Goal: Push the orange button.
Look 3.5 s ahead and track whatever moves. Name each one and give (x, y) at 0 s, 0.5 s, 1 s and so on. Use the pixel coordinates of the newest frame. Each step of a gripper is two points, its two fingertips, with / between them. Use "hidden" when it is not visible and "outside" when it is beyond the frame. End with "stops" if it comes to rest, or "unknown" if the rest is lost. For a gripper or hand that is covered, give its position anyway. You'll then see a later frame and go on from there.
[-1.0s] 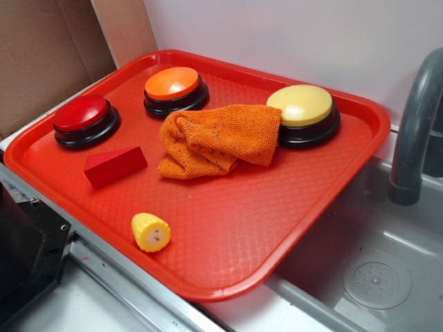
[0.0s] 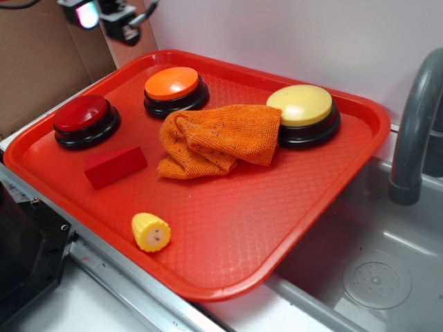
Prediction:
robot's right gripper: (92, 28)/(127, 41) (114, 31)/(148, 43) (144, 61)/(180, 68) (157, 69)/(193, 77) (154, 70)/(190, 85) (144, 27)/(180, 38) (127, 14)/(164, 25) (120, 18)/(157, 28)

